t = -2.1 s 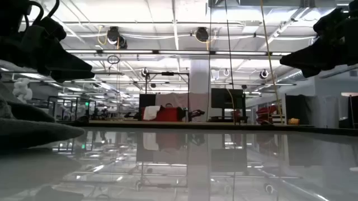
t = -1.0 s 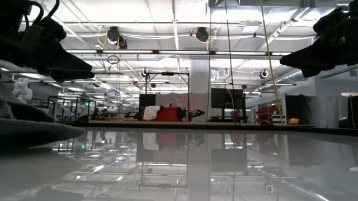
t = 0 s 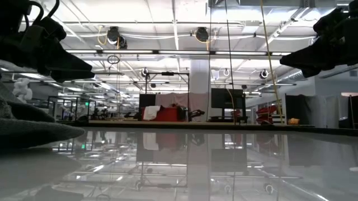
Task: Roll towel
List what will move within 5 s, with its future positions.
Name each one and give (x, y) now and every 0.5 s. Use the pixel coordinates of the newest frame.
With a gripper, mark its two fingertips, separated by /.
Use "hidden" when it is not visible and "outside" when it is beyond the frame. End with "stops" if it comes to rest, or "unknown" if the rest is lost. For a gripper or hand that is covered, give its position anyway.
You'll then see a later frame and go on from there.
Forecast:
robot's right gripper: (282, 60)/(280, 62) (282, 60)/(280, 62) (282, 60)/(280, 62) (282, 59)/(280, 61) (280, 43)/(279, 46) outside outside outside (195, 5)/(177, 24) (131, 59)/(112, 71) (51, 131)/(55, 117)

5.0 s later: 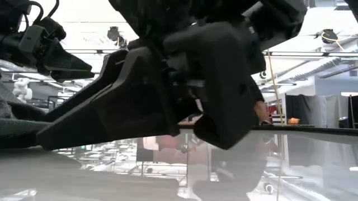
gray waffle-weave towel: (22, 122) (24, 122) (25, 123) (44, 97) (75, 75) (144, 83) (252, 81) stops
robot's left gripper: (95, 75)/(91, 68) (95, 75)/(91, 68) (95, 75)/(91, 68) (96, 72)/(91, 68) (96, 72)/(91, 68) (99, 52)/(95, 42) (96, 24)/(84, 4) (104, 44)/(97, 29) (134, 43)/(130, 29) (183, 77)/(188, 79) (194, 99)/(195, 102)
robot's right gripper: (51, 131)/(55, 117) (61, 130)/(62, 125) (85, 143)/(85, 143) (152, 99)/(152, 99) (186, 15)/(186, 15) outside outside outside outside outside outside

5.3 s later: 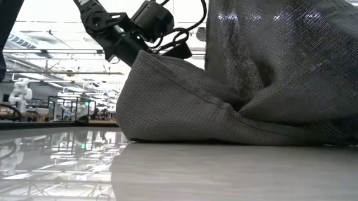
gray waffle-weave towel: (255, 83) (255, 83) (255, 83) (256, 83) (258, 83) (258, 82) (242, 77) (215, 70) (190, 67) (190, 112) (194, 127)
robot's left gripper: (199, 100)/(199, 100) (202, 94)/(203, 96) (205, 88)/(207, 92) (207, 90)/(209, 93) (217, 103)/(218, 104) (200, 72)/(200, 73) outside outside outside (94, 1)/(94, 1) (108, 47)/(107, 52)
robot's right gripper: outside outside outside outside outside outside outside outside outside (281, 20)/(281, 20) (280, 73)/(281, 72)

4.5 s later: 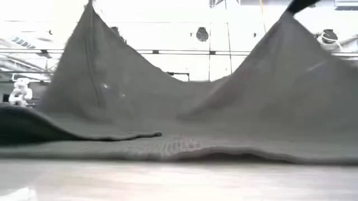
gray waffle-weave towel: (190, 112) (194, 127) (196, 136) (197, 136) (198, 136) (201, 134) (196, 133) (196, 136) (187, 135) (164, 132) (171, 136)
robot's left gripper: (94, 1)/(94, 1) (108, 47)/(107, 52) (132, 50)/(127, 44) (157, 109)/(151, 111) (166, 132)/(161, 135) (171, 119)/(170, 119) (159, 114)/(157, 115) (151, 117)/(149, 118) (58, 69)/(58, 69) outside (0, 72)/outside
robot's right gripper: (281, 20)/(281, 20) (280, 73)/(281, 72) (274, 69)/(277, 67) (271, 95)/(269, 97) (283, 124)/(282, 124) (298, 140)/(297, 140) (301, 143)/(301, 143) (302, 144)/(302, 144) (303, 144)/(303, 144) (306, 145)/(305, 145) (308, 145)/(308, 145)

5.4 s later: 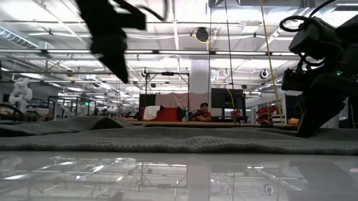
robot's left gripper: (131, 79)/(132, 83) (143, 107)/(150, 106) (142, 124)/(149, 126) (139, 126)/(141, 127) (120, 109)/(120, 109) (78, 96)/(78, 96) (81, 88)/(76, 96) (63, 112)/(50, 107) outside (3, 121)/outside outside

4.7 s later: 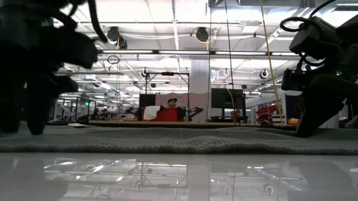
robot's left gripper: (38, 137)/(12, 135) outside outside outside outside outside outside outside outside outside outside
robot's right gripper: (305, 144)/(305, 144) (305, 144)/(305, 144) (305, 145)/(305, 145) (287, 115)/(287, 115) (346, 113)/(336, 118) outside outside outside outside outside outside

